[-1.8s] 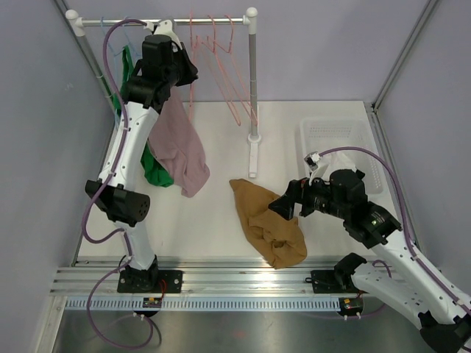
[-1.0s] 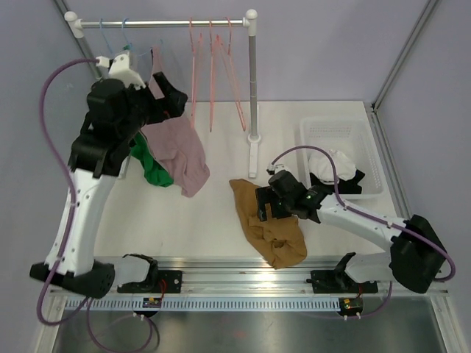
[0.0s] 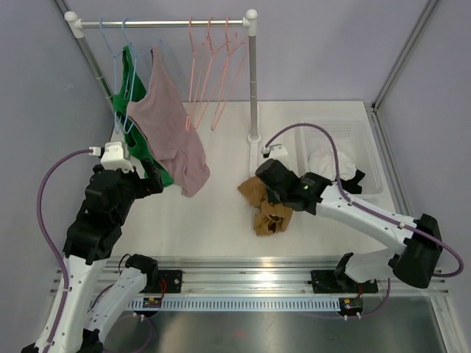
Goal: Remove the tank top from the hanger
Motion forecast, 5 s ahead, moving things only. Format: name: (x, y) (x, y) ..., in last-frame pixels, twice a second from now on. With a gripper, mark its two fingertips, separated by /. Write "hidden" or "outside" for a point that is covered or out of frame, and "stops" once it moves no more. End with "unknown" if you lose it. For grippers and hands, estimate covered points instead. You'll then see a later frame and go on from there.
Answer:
brown tank top: (266, 204) (328, 149) (333, 158) stops
mauve tank top: (170, 132) (170, 132) (170, 132) (170, 132) (170, 132) (170, 132) (169, 132) (170, 130) (169, 140) (169, 178) (179, 198)
blue wire hanger: (138, 76) (138, 76) (138, 76) (138, 76) (138, 76) (138, 76) (137, 76) (139, 73) (135, 88) (133, 150) (168, 191)
robot's left gripper: (130, 175)/(159, 170) (123, 175)/(153, 169) (125, 174)/(155, 169) (120, 172)/(151, 165) (106, 113)/(141, 105) (116, 80)/(147, 74) (132, 84)/(142, 82) (144, 81)/(144, 81) (140, 73)/(140, 73) (140, 145)/(141, 145) (172, 210)/(172, 210)
robot's right gripper: (272, 191)/(274, 191) (343, 124)/(346, 125) (340, 151)/(342, 152) (332, 146)/(355, 155) (325, 138)/(348, 146) (304, 166)/(320, 169) (302, 168)/(316, 169) (301, 168)/(315, 170) (301, 168)/(315, 169) (292, 174)/(306, 170) (252, 197)/(264, 190)

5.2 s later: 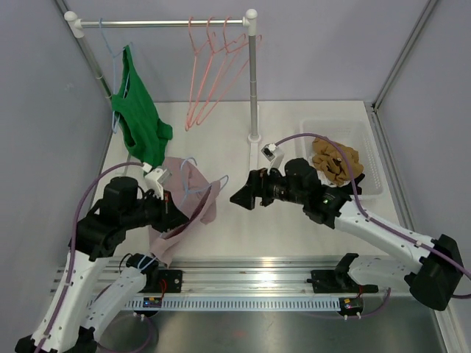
mauve tank top: (183, 204) (188, 204) (197, 203) (218, 199) (223, 201) (243, 213) (256, 219) (267, 222) stops
blue wire hanger: (185, 207) (198, 206) (204, 205) (212, 197) (213, 161) (192, 126) (141, 136) (153, 135) (175, 115) (175, 69) (183, 66)
robot's left gripper: (188, 219)/(188, 219) (206, 214)/(206, 214) (208, 212)/(208, 212) (214, 214)/(214, 214) (211, 185)/(211, 185) (200, 154)/(200, 154) (165, 158)/(165, 158) (167, 150)/(168, 150) (176, 121)/(177, 121) (182, 79)/(182, 79) (190, 74)/(190, 74)
robot's right gripper: (232, 198)/(247, 191) (226, 189)/(241, 184) (245, 184)/(245, 184) (281, 168)/(281, 168) (279, 179)/(279, 179) (303, 188)/(303, 188) (297, 192)/(297, 192) (279, 200)/(300, 194) stops

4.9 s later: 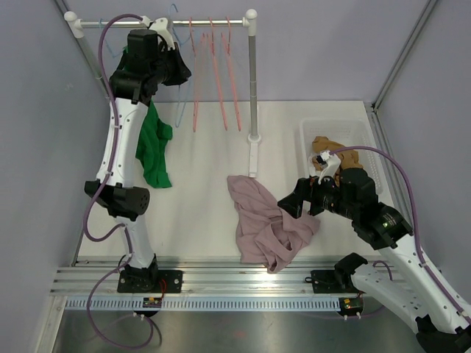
mauve tank top: (270, 223) (270, 223) (270, 223) (269, 222) (270, 208) (324, 143) (342, 126) (331, 157) (332, 155) (333, 153) (334, 152)
blue wire hanger: (183, 65) (185, 73) (187, 75) (190, 73) (189, 72) (190, 72) (189, 73) stops
robot's left gripper: (189, 73)/(189, 73) (185, 79)/(195, 78) (133, 87)/(165, 80) (113, 155)/(145, 148) (124, 168)/(154, 163) (117, 168)/(146, 160) (114, 166)/(142, 157) (115, 166)/(143, 158) (78, 141)/(112, 129) (96, 104)/(127, 93) (91, 70)/(119, 62)
robot's right gripper: (279, 202)/(299, 195) (271, 201)/(289, 195) (256, 215)/(279, 209) (256, 231)/(274, 224) (267, 195)/(267, 195) (338, 116)/(338, 116) (355, 98)/(355, 98) (329, 154)/(335, 156) (334, 114)/(359, 125) (310, 138)/(327, 141) (302, 165)/(314, 163)

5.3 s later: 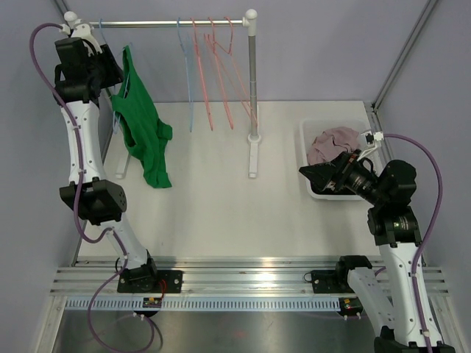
green tank top: (142, 124) (142, 123) (141, 123) (152, 155) (173, 203) (196, 207) (206, 208) (213, 206) (222, 206) (226, 210) (236, 215)
blue wire hanger: (118, 76) (117, 75) (113, 79) (138, 132) (185, 208) (213, 214) (226, 212) (229, 211) (230, 210) (237, 178) (221, 137)
robot's left gripper: (108, 75)/(120, 72) (116, 73)/(116, 73) (110, 63)/(110, 63) (129, 130)/(129, 130) (187, 206)/(187, 206) (231, 218)/(231, 218) (235, 213)/(235, 213) (232, 213)/(232, 213) (236, 215)/(236, 215) (233, 193)/(233, 193) (237, 158)/(237, 158)
robot's right gripper: (301, 168)/(314, 165) (300, 169)/(312, 166) (297, 169)/(311, 166) (289, 171)/(303, 166) (262, 192)/(275, 187) (241, 201)/(256, 197) (252, 193)/(262, 190) (268, 185)/(268, 185) (288, 172)/(288, 172) (277, 179)/(277, 179) (278, 191)/(278, 191)

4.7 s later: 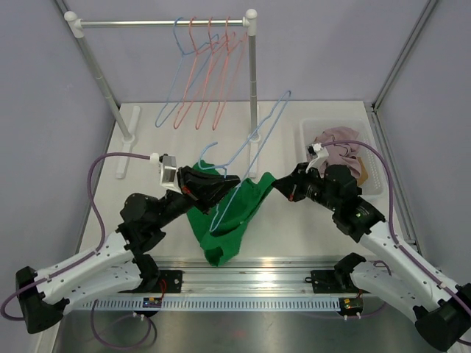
green tank top: (227, 213) (240, 216) (238, 217) (236, 218) (236, 218) (236, 218) (236, 218) (236, 218) (232, 218) (258, 189) (337, 137)
blue wire hanger: (242, 158) (194, 126) (165, 133) (140, 135) (146, 95) (153, 72) (155, 71) (158, 73) (163, 73) stops
robot's left gripper: (239, 178)/(239, 179) (207, 139)/(208, 139) (132, 141)/(132, 141) (149, 131)/(150, 131) (153, 91)/(153, 91) (158, 67)/(158, 66) (158, 67)/(166, 63) (123, 80)/(148, 68) (110, 145)/(139, 136) (122, 182)/(149, 173) (121, 180)/(148, 171)
robot's right gripper: (274, 183)/(274, 183) (272, 193)/(272, 193) (242, 199)/(244, 198) (238, 194)/(262, 189) (248, 197)/(272, 190) (252, 200)/(276, 192) (244, 208)/(267, 199) (229, 225)/(249, 211) (233, 219)/(235, 218) (255, 181)/(255, 181) (352, 109)/(352, 109)

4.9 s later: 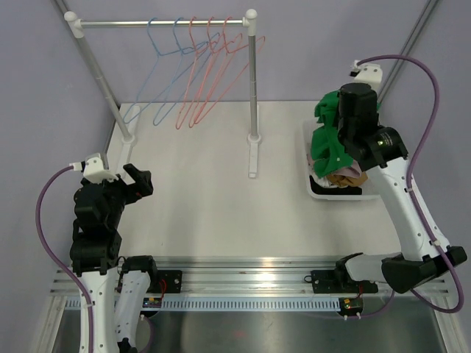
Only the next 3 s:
green tank top: (336, 134) (338, 154) (332, 160) stops
robot's left gripper: (121, 180)/(148, 171) (122, 179)/(149, 171) (122, 179)/(149, 171) (113, 181)/(141, 170) (102, 188)/(135, 180) (95, 214)/(128, 208) (98, 212)/(130, 206)
robot's right gripper: (347, 111)/(347, 111) (335, 160)/(335, 160) (325, 155)/(337, 158) (334, 125)/(362, 134) (353, 167)/(387, 171) (347, 196)/(379, 196) (348, 193)/(380, 195)

